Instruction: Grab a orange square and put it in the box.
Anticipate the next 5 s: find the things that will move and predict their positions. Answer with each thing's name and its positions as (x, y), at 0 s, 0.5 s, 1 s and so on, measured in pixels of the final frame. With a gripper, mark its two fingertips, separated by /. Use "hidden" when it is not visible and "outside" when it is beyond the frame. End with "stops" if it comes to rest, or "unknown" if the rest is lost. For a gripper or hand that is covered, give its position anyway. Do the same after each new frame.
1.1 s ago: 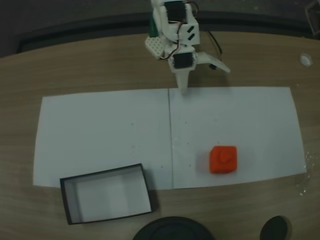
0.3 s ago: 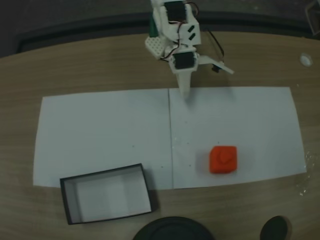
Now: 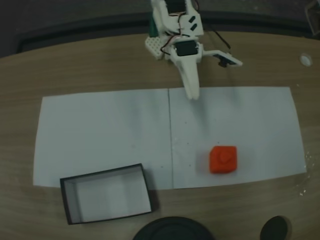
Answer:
orange square block: (223, 160) (223, 160) (223, 160) (216, 158) (210, 157) (173, 159) (104, 168) (112, 185) (118, 188) (123, 187) (123, 187)
gripper: (196, 98)/(195, 101) (229, 110)/(216, 102) (240, 140)/(215, 115) (234, 161)/(213, 135) (229, 168)/(219, 154) (203, 179)/(194, 163) (87, 175)/(90, 159) (118, 202)/(119, 185) (118, 204)/(120, 178) (113, 175)/(113, 174) (195, 32)/(195, 32)

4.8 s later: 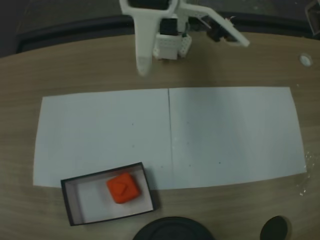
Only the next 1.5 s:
gripper: (145, 75)/(145, 75) (187, 32)/(187, 32) (183, 33)/(183, 33) (184, 65)/(184, 65)

